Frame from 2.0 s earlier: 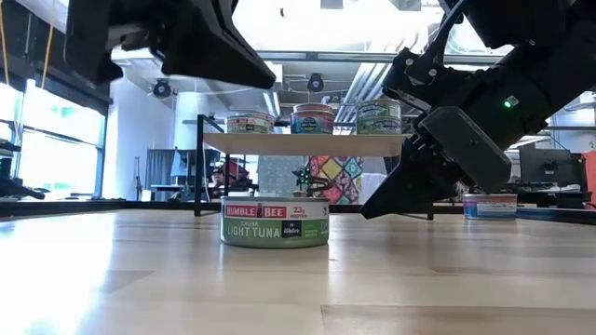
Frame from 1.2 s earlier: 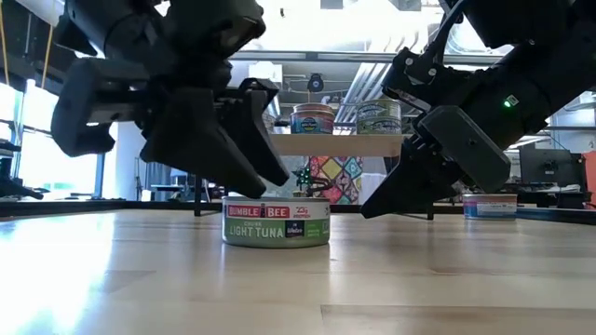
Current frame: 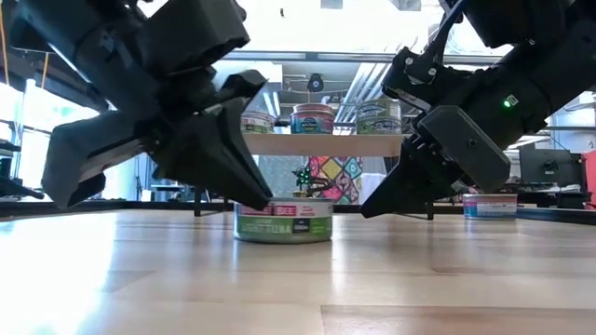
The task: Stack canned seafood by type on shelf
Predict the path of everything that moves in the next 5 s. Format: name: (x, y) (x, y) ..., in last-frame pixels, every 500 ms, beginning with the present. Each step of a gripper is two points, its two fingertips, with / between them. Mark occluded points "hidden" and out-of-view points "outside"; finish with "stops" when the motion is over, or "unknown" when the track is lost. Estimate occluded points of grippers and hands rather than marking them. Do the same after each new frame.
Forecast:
green Bumble Bee tuna can: (283, 220) (244, 213) (235, 195) (237, 110) (247, 148) (257, 186) (254, 193) (240, 193) (235, 193) (246, 193) (245, 193)
robot's left gripper: (247, 225)/(247, 225) (225, 191)/(225, 191) (220, 176)/(220, 176) (227, 86)/(227, 86) (247, 64)/(247, 64) (227, 76)/(227, 77) (195, 141)/(195, 141) (195, 184)/(198, 190) (175, 149)/(180, 162) (146, 193)/(152, 195) (146, 205)/(146, 205)
robot's right gripper: (363, 212)/(363, 212) (362, 212)/(362, 212) (360, 212)/(360, 212) (357, 211)/(357, 211) (356, 209)/(356, 209) (356, 209)/(356, 209) (342, 204)/(347, 201) (326, 193)/(338, 192) (299, 183)/(312, 178) (282, 195)/(292, 187) (271, 187)/(273, 185)

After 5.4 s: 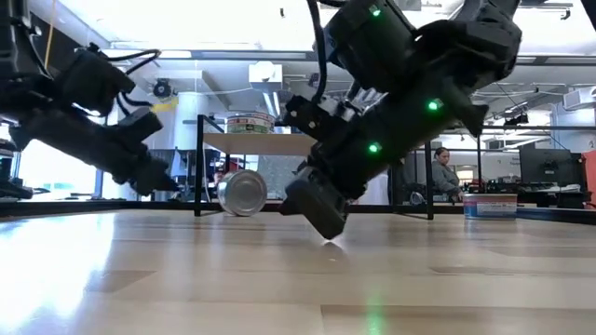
robot's left gripper: (173, 188)/(173, 188) (196, 183)/(196, 183) (213, 186)/(213, 186) (214, 201)/(214, 201) (220, 201)/(220, 201) (220, 201)/(220, 201) (223, 201)/(223, 201) (224, 200)/(224, 200) (225, 198)/(225, 198) (235, 188)/(235, 188) (234, 193)/(234, 193)
robot's right gripper: (281, 208)/(281, 208) (284, 212)/(284, 212) (265, 197)/(265, 197) (258, 198)/(258, 198) (263, 204)/(273, 194) (260, 205)/(277, 199) (247, 203)/(264, 194) (238, 194)/(254, 185) (235, 199)/(252, 185) (239, 200)/(259, 192) (232, 197)/(250, 190)

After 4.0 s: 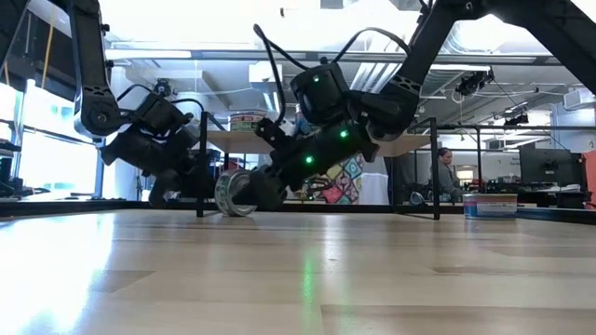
green Bumble Bee tuna can: (237, 193) (236, 192) (234, 191) (233, 203) (229, 193) (264, 201) (267, 203) stops
robot's left gripper: (225, 198)/(225, 198) (235, 188)/(235, 188) (234, 193)/(234, 193) (232, 197)/(232, 197) (218, 207)/(218, 207) (218, 201)/(218, 201) (214, 202)/(214, 202) (218, 185)/(218, 185) (213, 189)/(213, 189) stops
robot's right gripper: (235, 199)/(252, 185) (239, 200)/(259, 192) (232, 197)/(250, 190) (231, 224)/(242, 212) (232, 194)/(240, 186) (243, 188)/(244, 187) (278, 207)/(278, 207) (280, 197)/(280, 197) (275, 188)/(275, 188) (279, 192)/(279, 192) (269, 194)/(269, 194)

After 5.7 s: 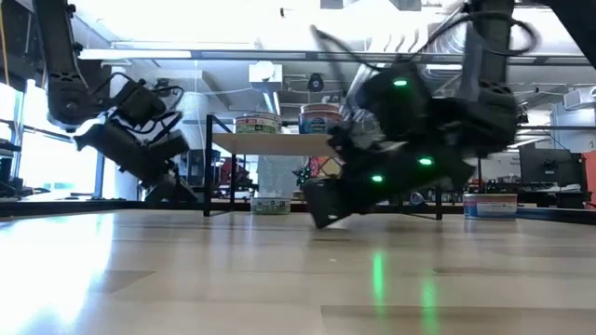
blue and pink salmon can: (490, 207) (490, 207) (490, 207) (490, 207) (490, 207) (490, 207) (489, 207) (490, 207) (489, 209) (324, 210) (239, 211)
robot's left gripper: (195, 201)/(195, 201) (172, 214)/(172, 214) (181, 214)/(181, 214) (182, 214)/(182, 214) (183, 211)/(183, 211) (185, 208)/(185, 208) (184, 208)/(184, 208) (184, 208)/(184, 208) (184, 208)/(184, 208) (195, 160)/(195, 160) (179, 164)/(179, 164)
robot's right gripper: (312, 210)/(312, 210) (361, 117)/(361, 117) (493, 120)/(493, 120) (491, 174)/(489, 162) (492, 184)/(480, 175) (503, 193)/(492, 184) (505, 205)/(498, 198) (499, 201)/(495, 198) (509, 199)/(504, 197) (331, 193)/(328, 191) (367, 222)/(365, 219)

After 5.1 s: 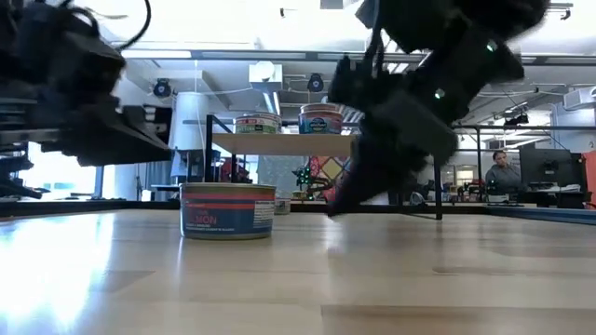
blue and pink salmon can: (227, 211) (242, 211) (257, 211) (265, 203) (265, 195) (258, 195) (257, 204) (252, 211) (247, 212) (243, 212) (249, 204)
robot's left gripper: (166, 158)/(166, 158) (206, 175)/(179, 191) (222, 200)/(200, 213) (237, 185)/(237, 185) (258, 159)/(258, 159) (243, 174)/(243, 174) (248, 172)/(248, 172) (193, 181)/(176, 183) (214, 197)/(204, 200) (213, 211)/(206, 213) (212, 205)/(207, 206)
robot's right gripper: (334, 217)/(333, 215) (286, 156)/(282, 153) (299, 173)/(286, 161) (299, 169)/(289, 151) (320, 223)/(319, 220) (270, 220)/(270, 217) (291, 231)/(294, 228) (312, 231)/(299, 225) (284, 215)/(279, 211) (264, 226)/(263, 223) (262, 216)/(271, 219)

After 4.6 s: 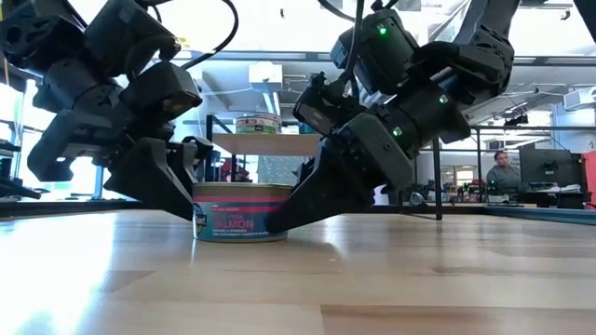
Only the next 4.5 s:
blue and pink salmon can: (241, 212) (250, 202) (251, 208) (253, 207) (263, 201) (270, 196) (270, 192) (270, 188) (264, 182) (257, 167)
robot's left gripper: (214, 211)/(207, 213) (213, 199)/(209, 201) (197, 196)/(193, 198) (205, 188)/(201, 190) (193, 182)/(187, 185) (222, 129)/(212, 141) (240, 163)/(221, 192) (259, 185)/(248, 211) (259, 192)/(255, 207) (250, 161)/(249, 177)
robot's right gripper: (263, 226)/(263, 224) (269, 216)/(282, 218) (285, 177)/(286, 166) (230, 205)/(235, 190) (250, 201)/(250, 200) (256, 163)/(256, 163) (249, 147)/(249, 147) (248, 144)/(248, 144) (246, 139)/(248, 143) (267, 135)/(258, 115)

